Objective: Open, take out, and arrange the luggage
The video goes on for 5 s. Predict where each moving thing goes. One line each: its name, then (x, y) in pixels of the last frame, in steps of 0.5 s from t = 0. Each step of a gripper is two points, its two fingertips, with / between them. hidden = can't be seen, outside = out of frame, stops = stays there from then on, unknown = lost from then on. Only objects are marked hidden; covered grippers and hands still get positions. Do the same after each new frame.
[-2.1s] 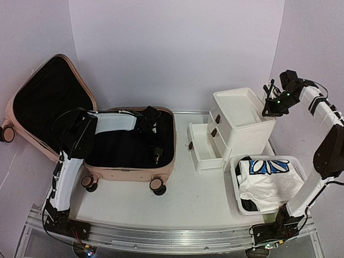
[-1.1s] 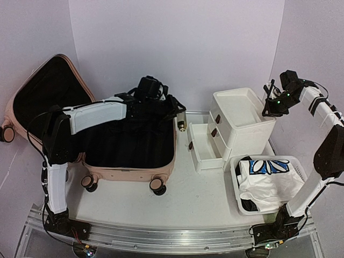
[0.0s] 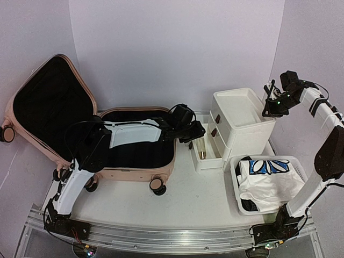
small clear bottle with gold cap: (202, 148) (212, 150) (216, 150) (216, 150) (216, 150) (216, 150) (216, 150) (216, 150) (216, 150) (216, 150) hidden
pink wheeled suitcase: (91, 129) (91, 129) (91, 129) (91, 129) (93, 129) (98, 130) stops
robot's left gripper: (195, 136)/(204, 132) (188, 133)/(198, 135) (188, 145)/(190, 147) (191, 146)/(194, 147) (197, 146)/(203, 147) (202, 143)/(210, 144) (196, 147)/(205, 152) (198, 146)/(208, 152) (197, 144)/(200, 146) (194, 151)/(194, 152) (194, 153)/(194, 153)

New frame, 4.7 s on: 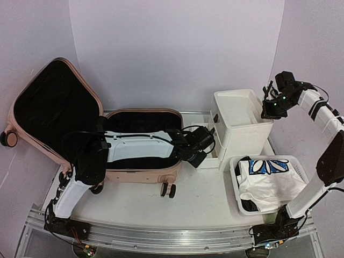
white drawer with brown handle: (208, 147) (208, 147) (209, 147) (210, 147) (210, 147) (210, 147) (210, 147) (211, 147) (221, 147) (227, 146) (229, 146)
robot's left gripper: (194, 154)/(194, 154) (198, 154)/(199, 154) (199, 149)/(207, 156) (184, 122)/(197, 132) (151, 93)/(167, 108) (129, 88)/(146, 108) (120, 95)/(138, 115) stops
robot's right gripper: (262, 116)/(265, 116) (262, 117)/(265, 117) (264, 116)/(267, 117) (262, 105)/(275, 105) (240, 91)/(255, 90) (193, 127)/(196, 126) (193, 150)/(193, 150) (195, 154)/(195, 154) (206, 147)/(206, 147) (214, 143)/(214, 143) (204, 136)/(213, 132)

